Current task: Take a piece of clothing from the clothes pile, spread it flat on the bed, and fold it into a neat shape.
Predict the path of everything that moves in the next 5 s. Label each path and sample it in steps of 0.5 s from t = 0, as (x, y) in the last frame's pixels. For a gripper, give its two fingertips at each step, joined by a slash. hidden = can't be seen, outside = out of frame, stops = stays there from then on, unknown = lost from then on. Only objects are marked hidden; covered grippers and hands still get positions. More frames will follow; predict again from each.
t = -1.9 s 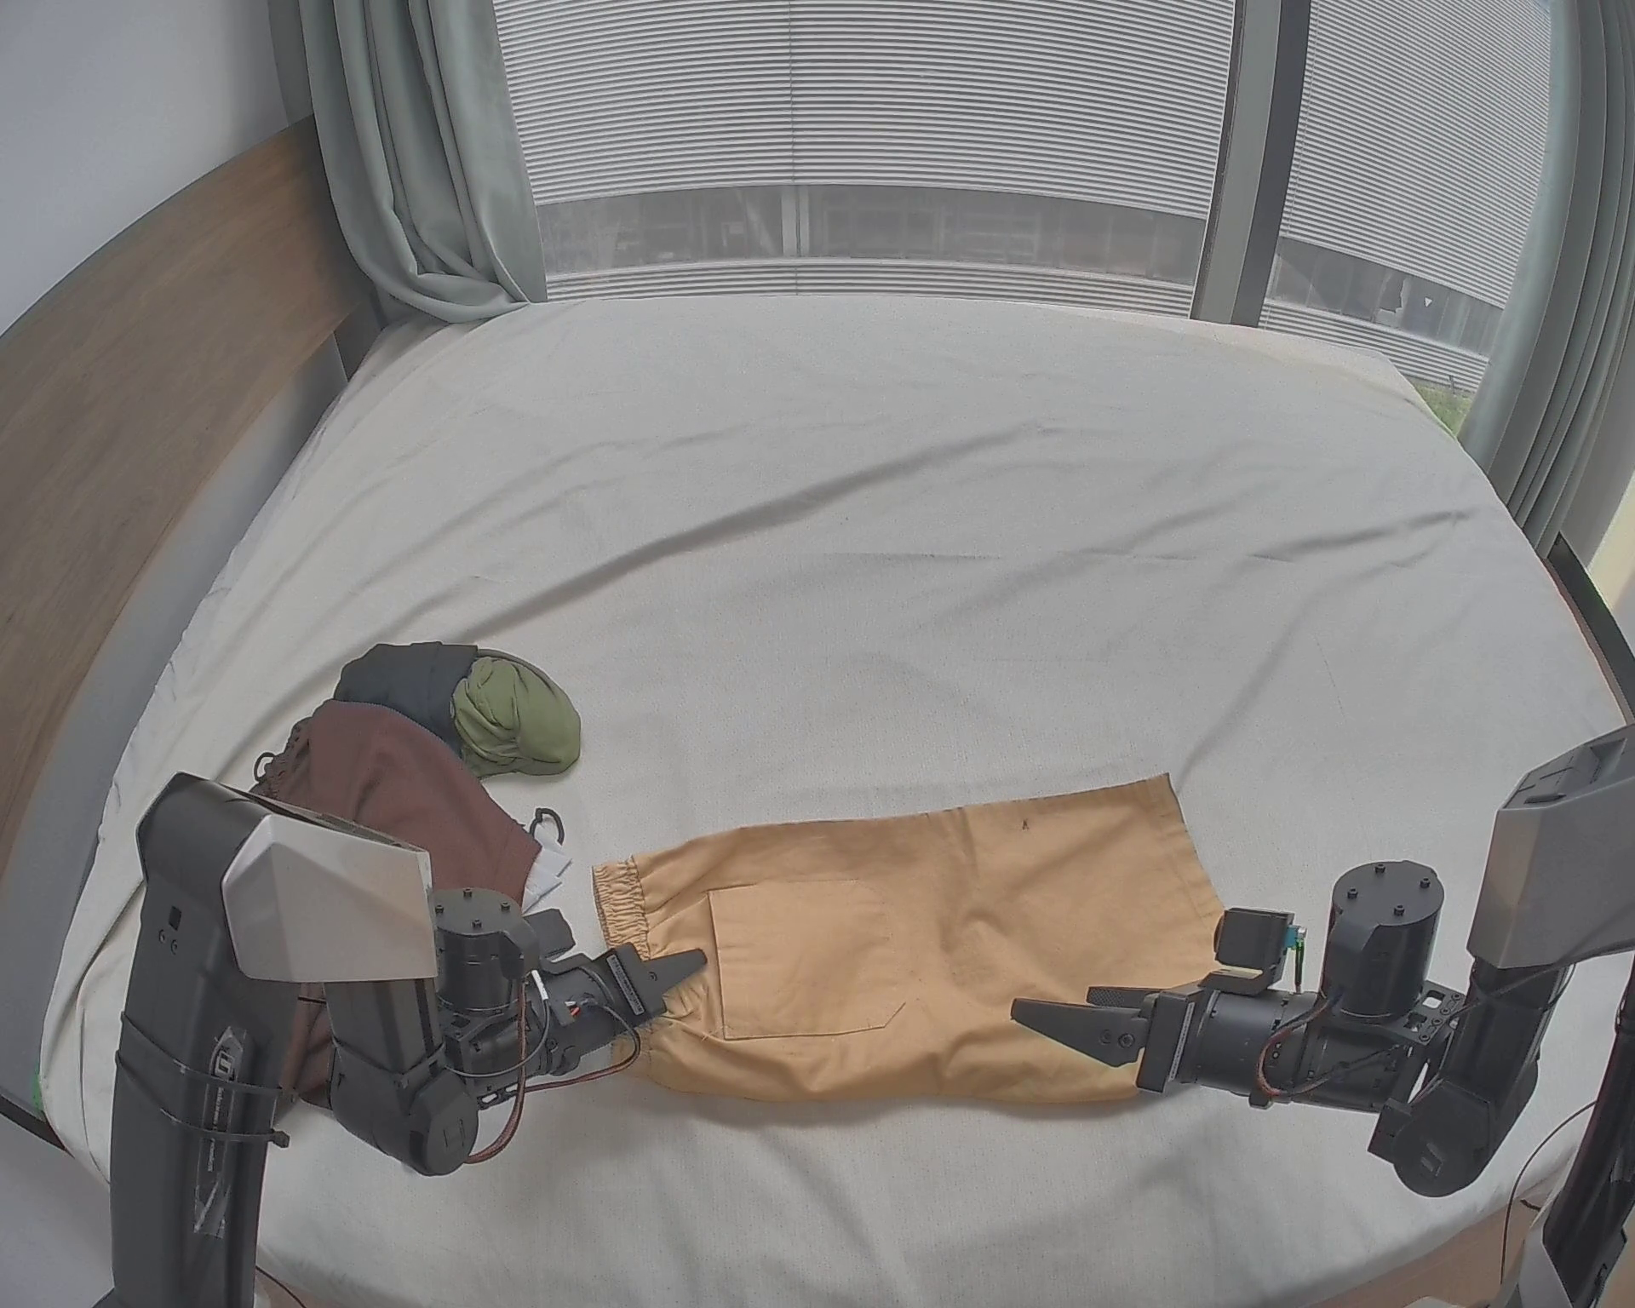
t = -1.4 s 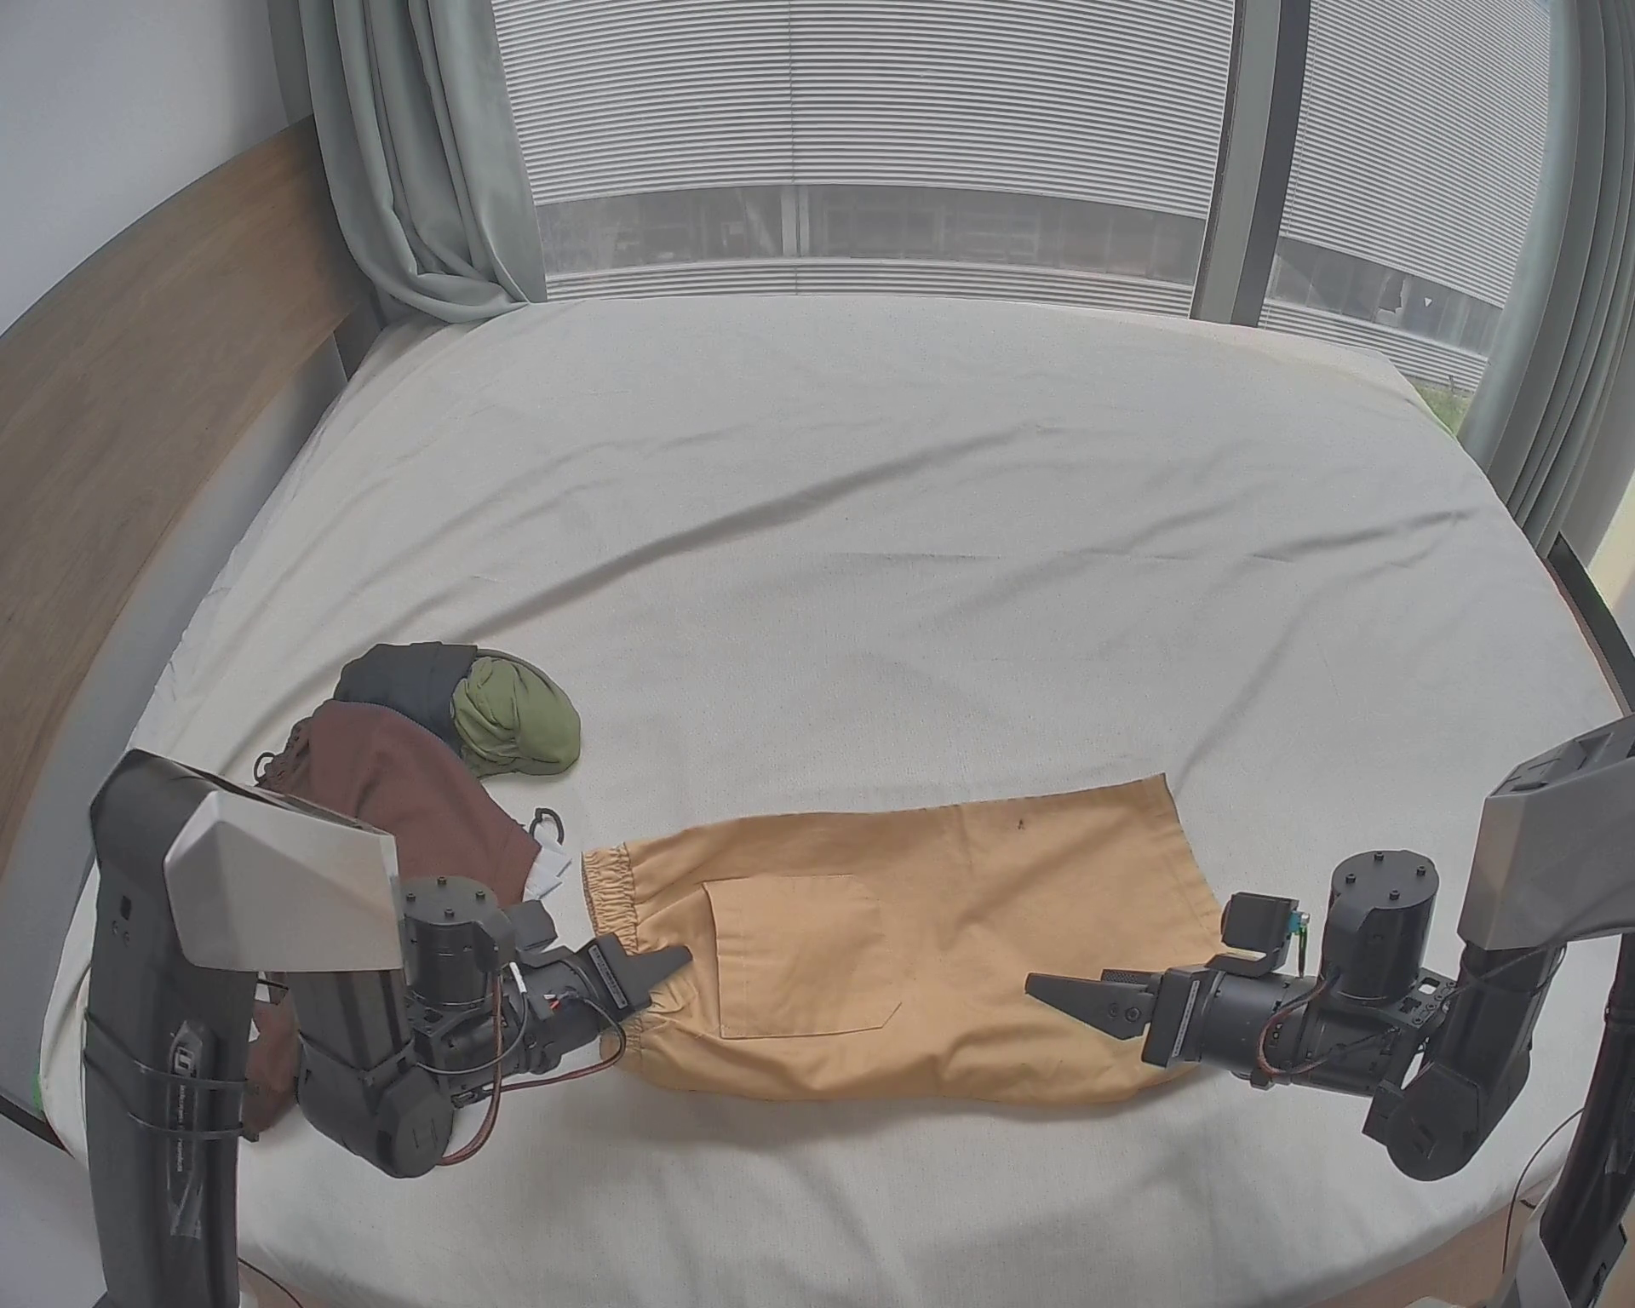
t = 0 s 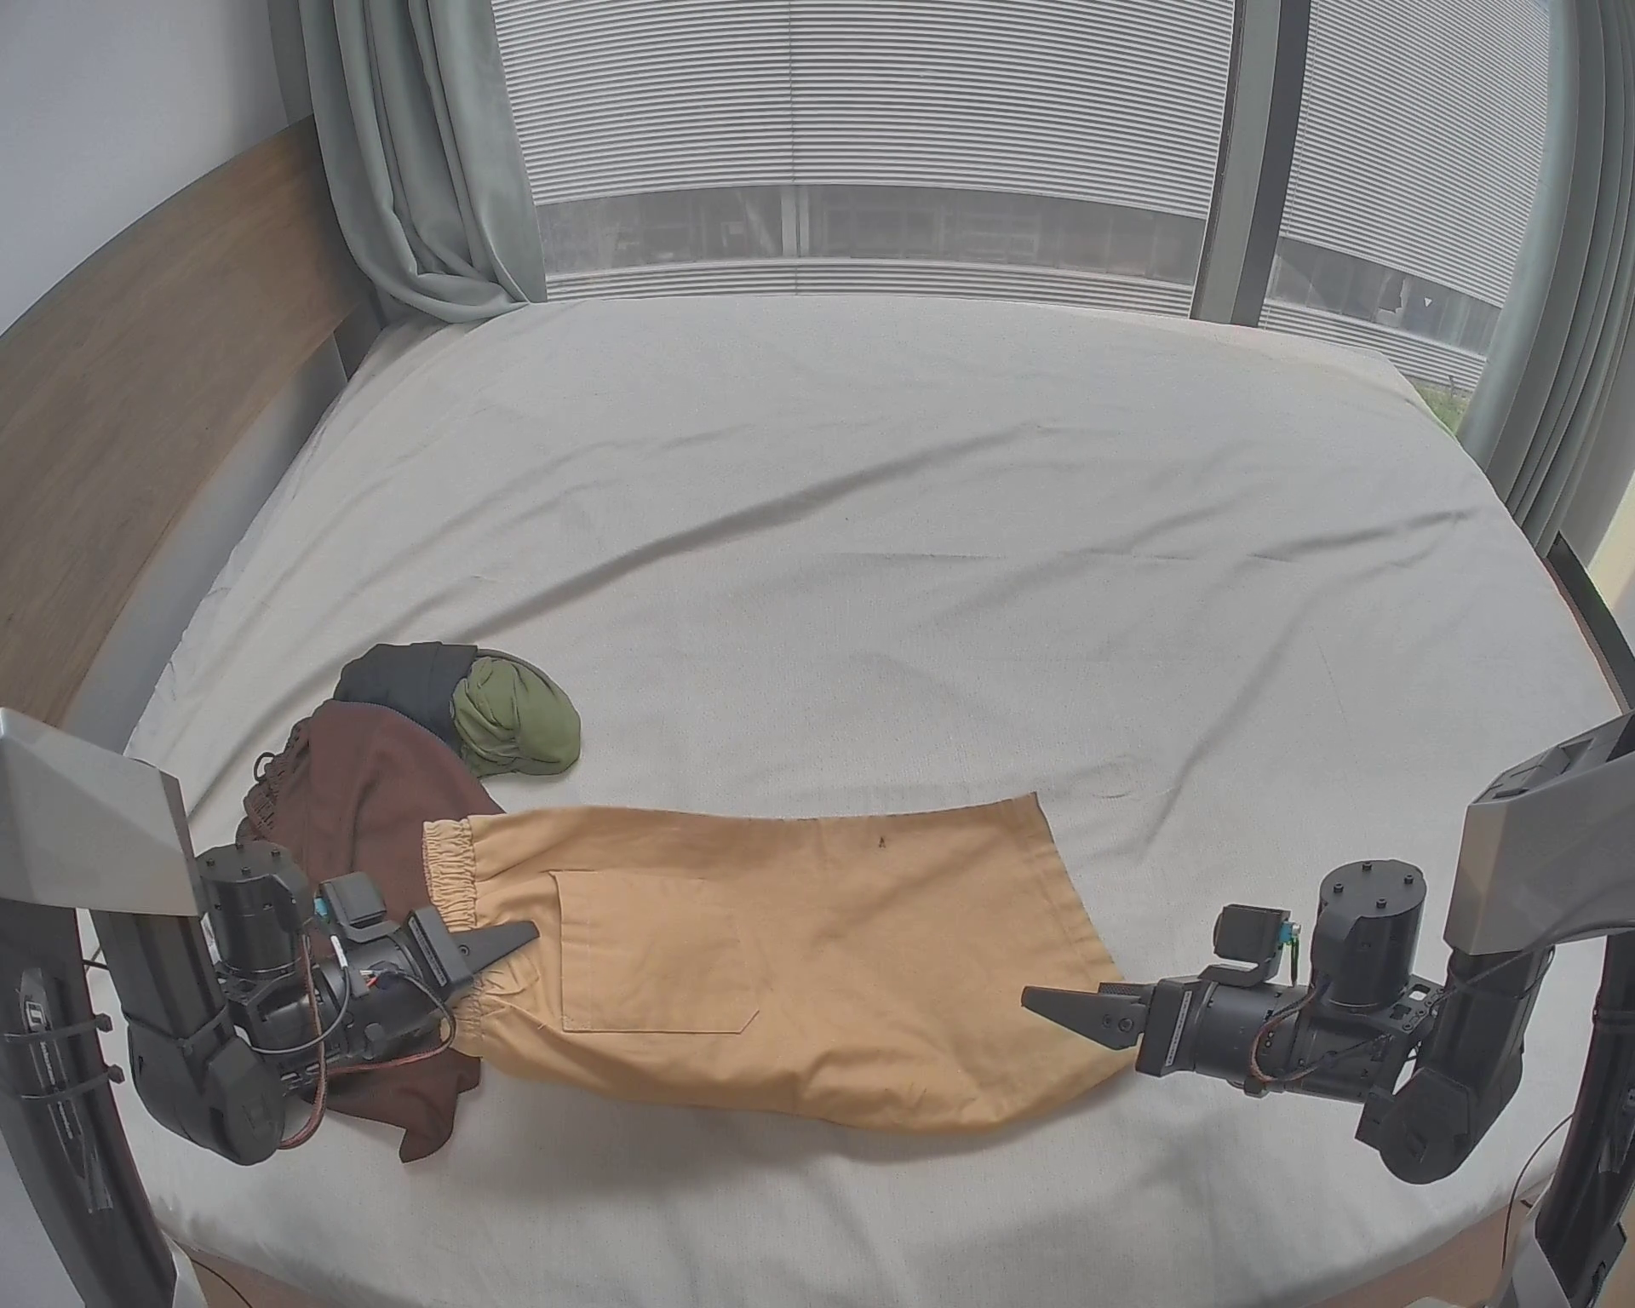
tan shorts: (782, 961) (796, 964) (828, 961) (861, 953) (887, 949) (916, 953) (933, 959) (936, 964) stops
robot's left gripper: (525, 932)/(530, 926) (538, 927)/(544, 921) (645, 895)/(652, 891) (728, 857)/(735, 853) (786, 857)/(793, 852) (854, 862)/(861, 857) (942, 888)/(950, 883) (957, 903)/(965, 899) (965, 909)/(974, 904) (931, 930)/(1001, 889) (887, 946)/(957, 906)
robot's right gripper: (1030, 988)/(1105, 982) (1030, 989)/(1104, 983) (1032, 984)/(1106, 978) (1038, 970)/(1112, 965) (1054, 942)/(1126, 941) (1067, 918)/(1137, 920) (1073, 902)/(1142, 906) (1074, 898)/(1143, 902) (1078, 894)/(1146, 899) (1078, 893)/(1147, 898) (1072, 906)/(1142, 909)

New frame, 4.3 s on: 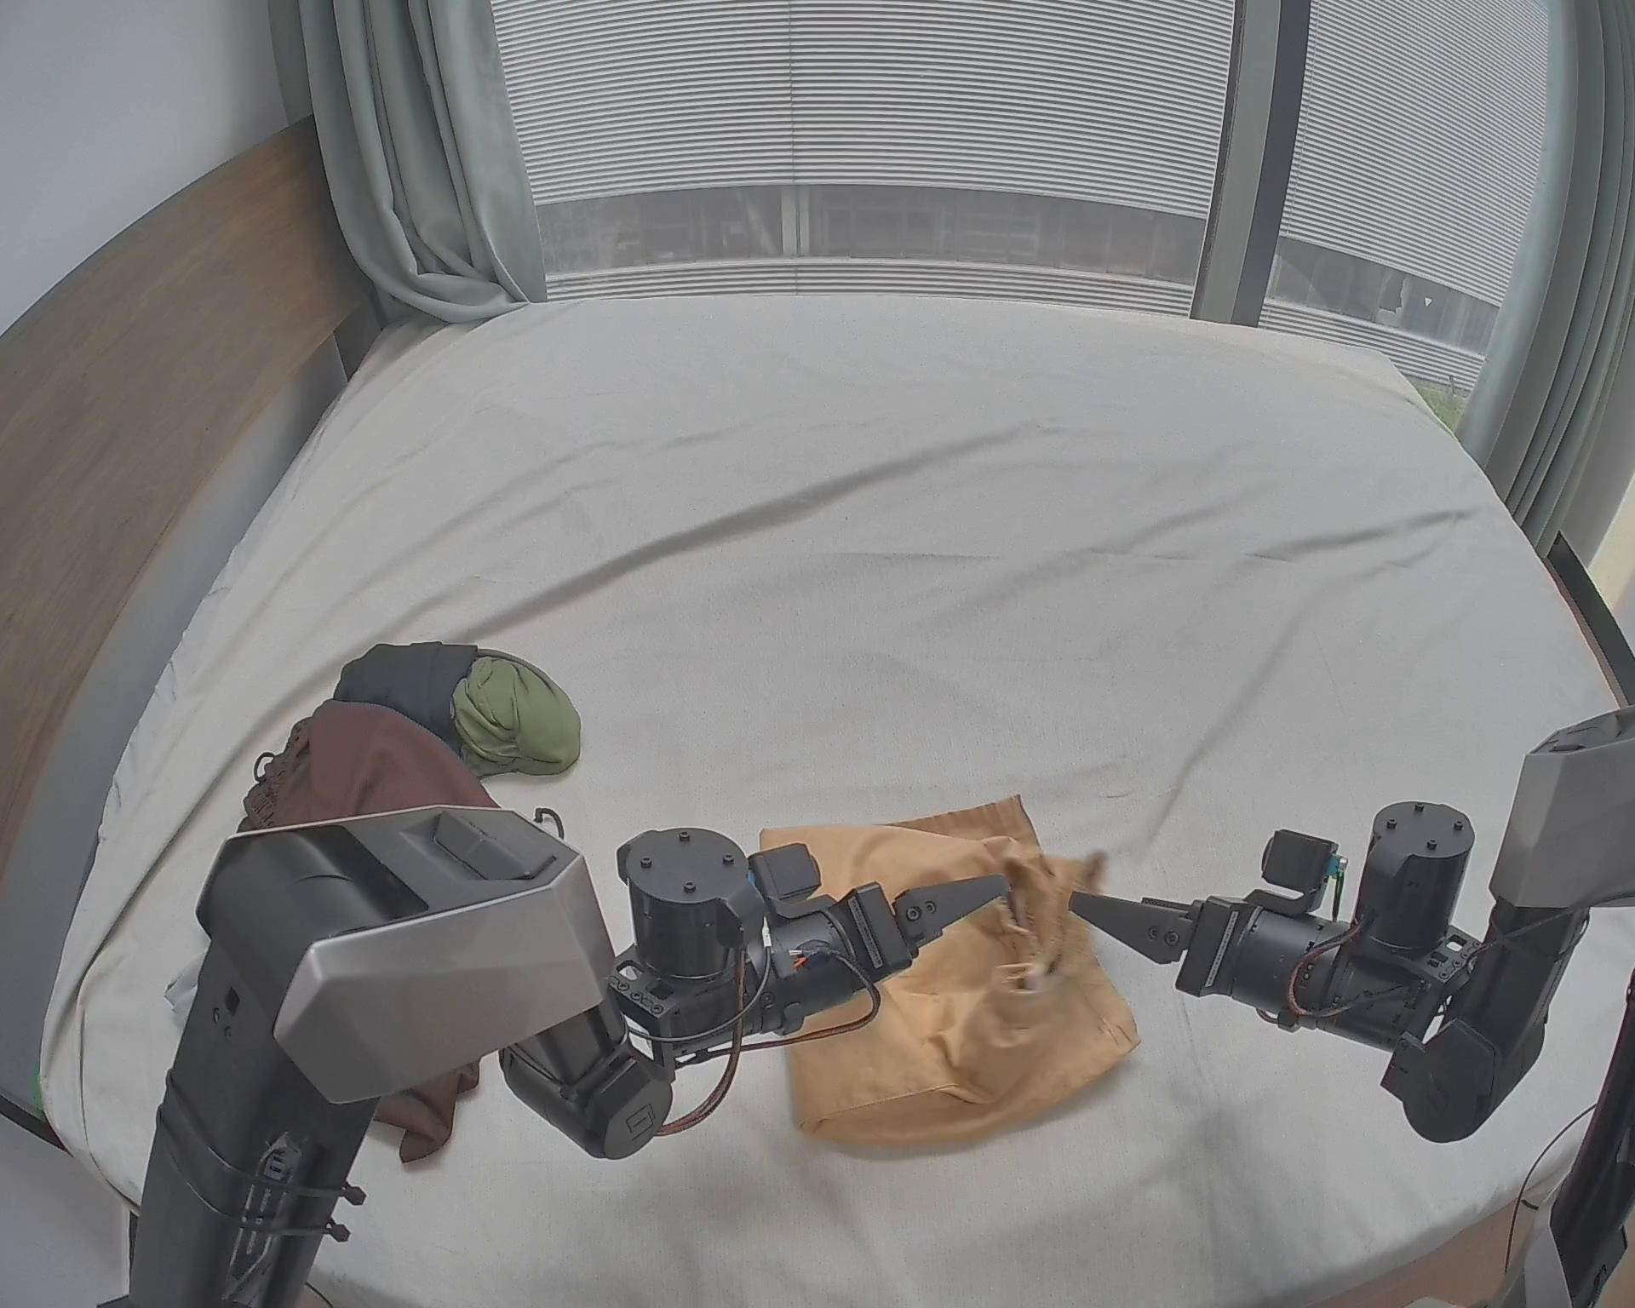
robot's left gripper: (936, 922)/(998, 883) (911, 941)/(980, 904) (818, 938)/(885, 897) (653, 899)/(689, 863) (498, 869)/(500, 838) (471, 906)/(506, 1001) (477, 958)/(489, 1048) (471, 953)/(483, 1040) (456, 941)/(466, 1028) stops
robot's right gripper: (1078, 893)/(1147, 898) (1073, 902)/(1143, 906) (1071, 910)/(1140, 912) (1061, 922)/(1132, 922) (1055, 937)/(1127, 937) (1051, 954)/(1124, 953) (1063, 1012)/(1143, 1004) (1057, 1024)/(1137, 1019) (1025, 1020)/(1104, 1021) (1001, 1013)/(1078, 1020) (1031, 1013)/(1051, 1014)

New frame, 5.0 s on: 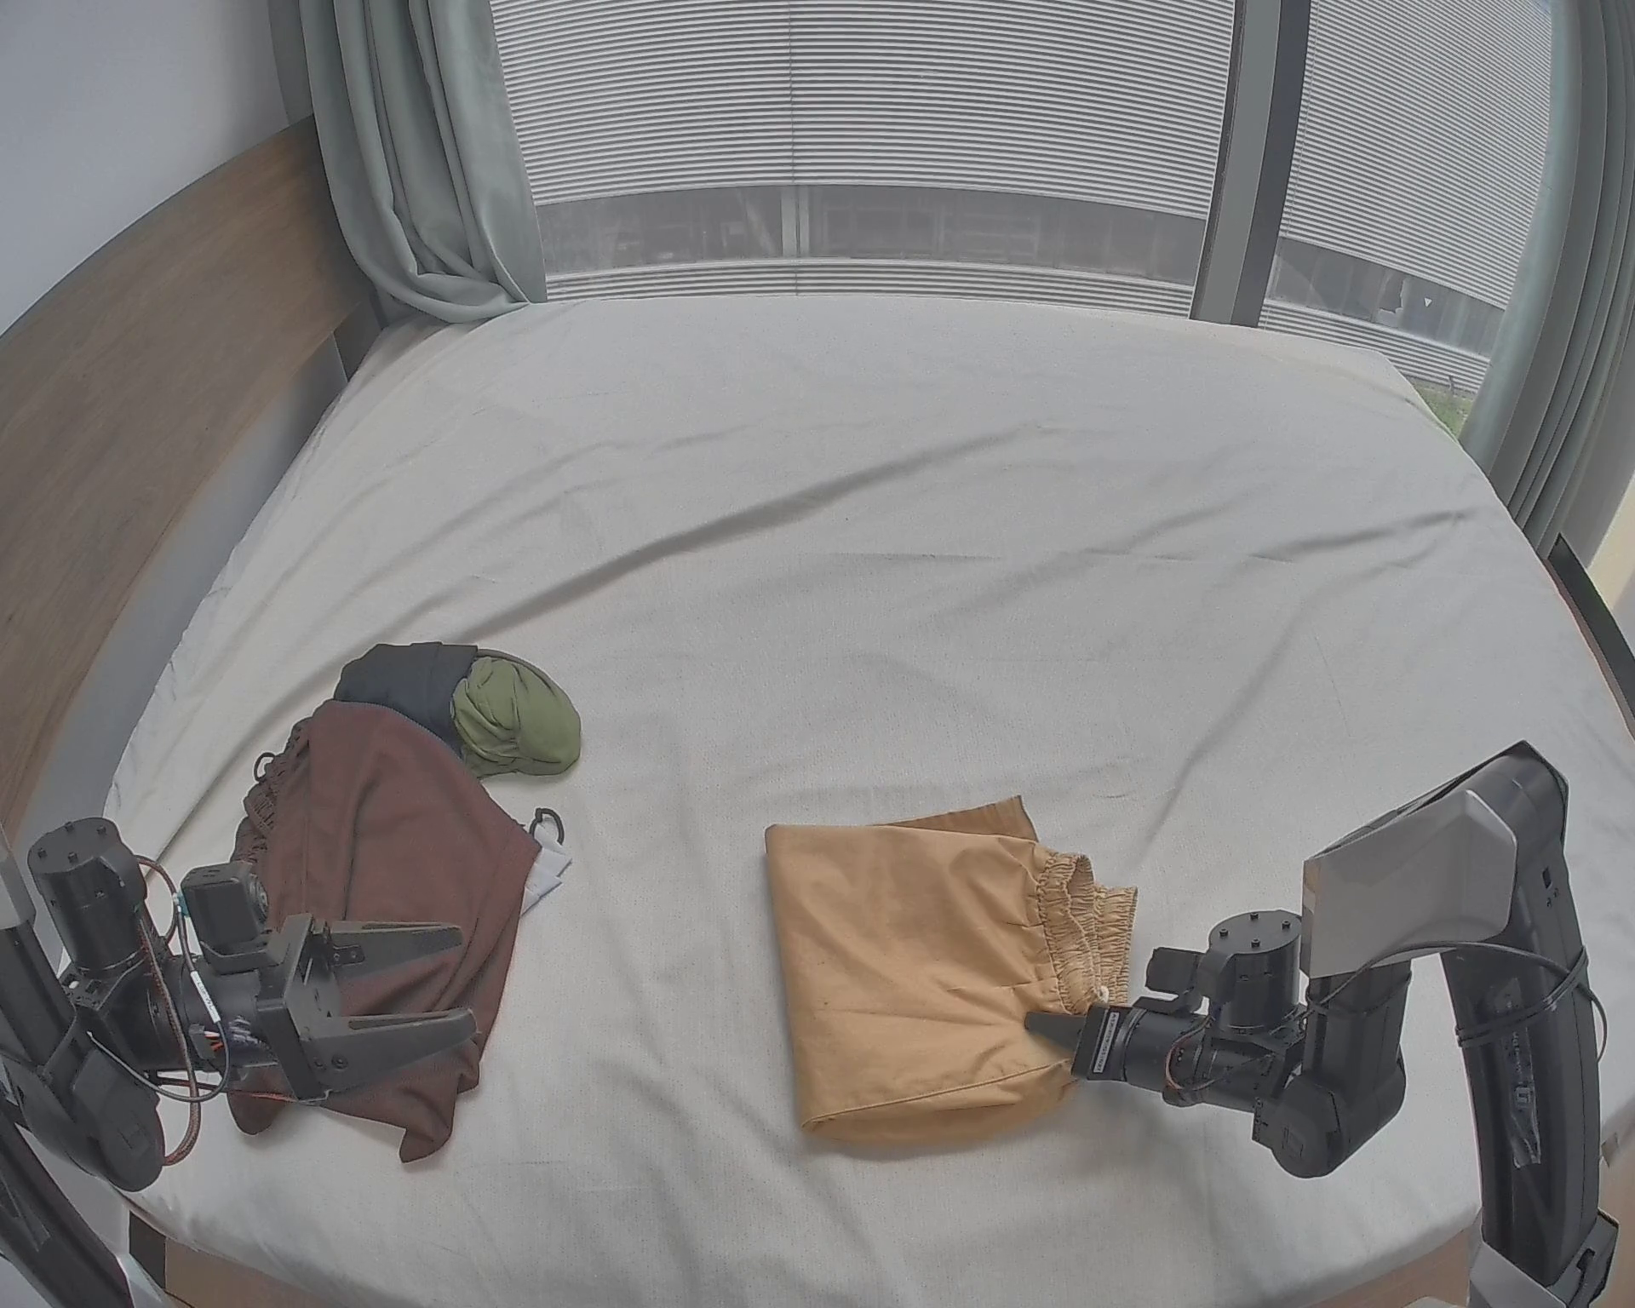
tan shorts: (940, 973) (937, 974) (934, 975) (927, 957) (921, 897) (903, 841) (897, 788) (894, 735) (892, 682) (869, 692) (862, 709)
robot's right gripper: (1031, 1013)/(1051, 1014) (1031, 1014)/(1050, 1016) (1017, 1008)/(1036, 1010) (993, 959)/(1012, 959) (960, 860)/(979, 860) (943, 775)/(962, 778) (929, 685)/(948, 693) (935, 629)/(954, 639) (924, 605)/(942, 615) (888, 584)/(907, 595) (907, 671)/(926, 678)

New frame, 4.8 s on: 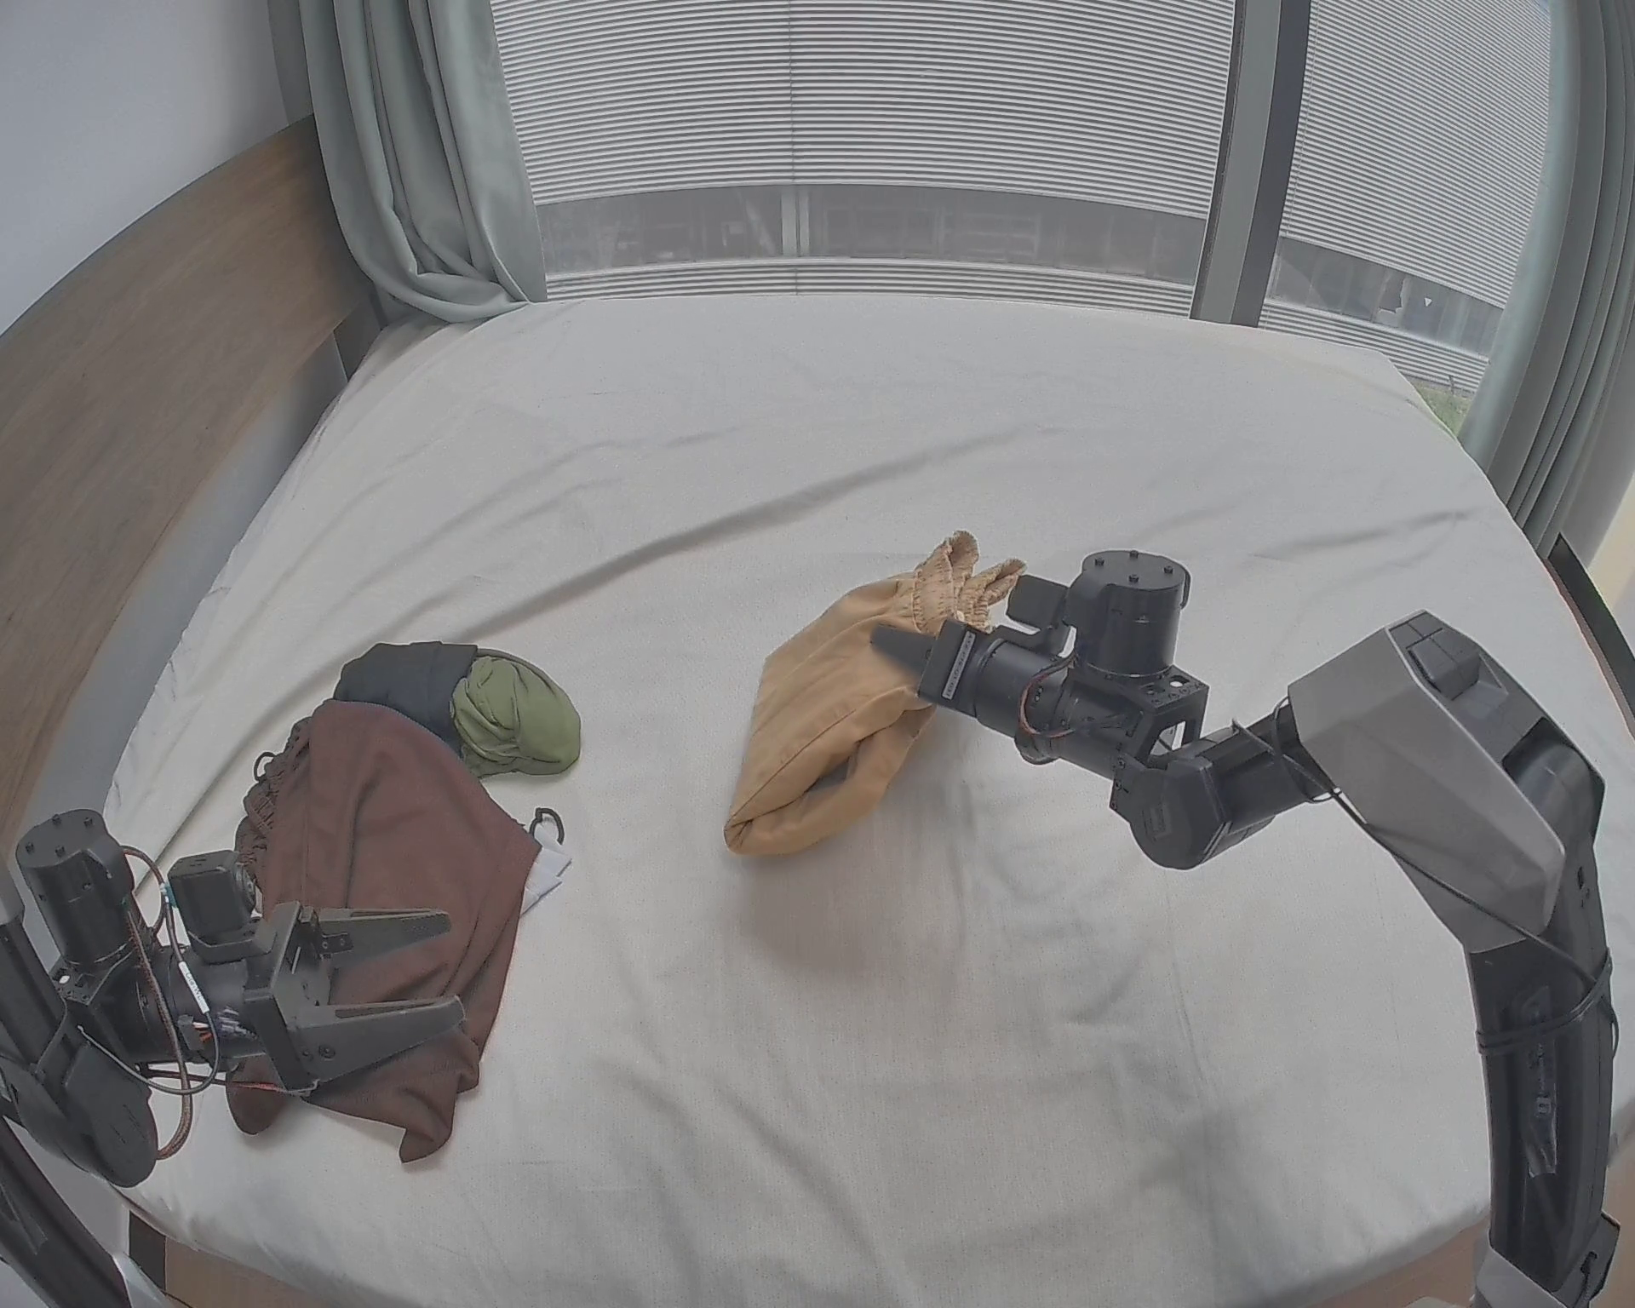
tan shorts: (856, 697) (871, 728) (887, 758) (900, 782) stops
robot's left gripper: (441, 917)/(451, 1006) (443, 919)/(451, 1008) (443, 919)/(451, 1009) (441, 916)/(449, 1006) (440, 910)/(448, 1002) (441, 909)/(449, 999) (445, 918)/(453, 1004) (465, 923)/(462, 1008) (488, 927)/(474, 1041) (461, 899)/(533, 1046) (498, 986)/(567, 1157)
robot's right gripper: (881, 627)/(900, 635) (943, 713)/(962, 719) (964, 779)/(982, 785) (982, 769)/(1054, 788) (1004, 683)/(1079, 705) (940, 731)/(1019, 746) (940, 788)/(1021, 797) (973, 696)/(1061, 710) (1106, 813)/(1196, 789) (1251, 889)/(1334, 841) (1421, 879)/(1492, 835)

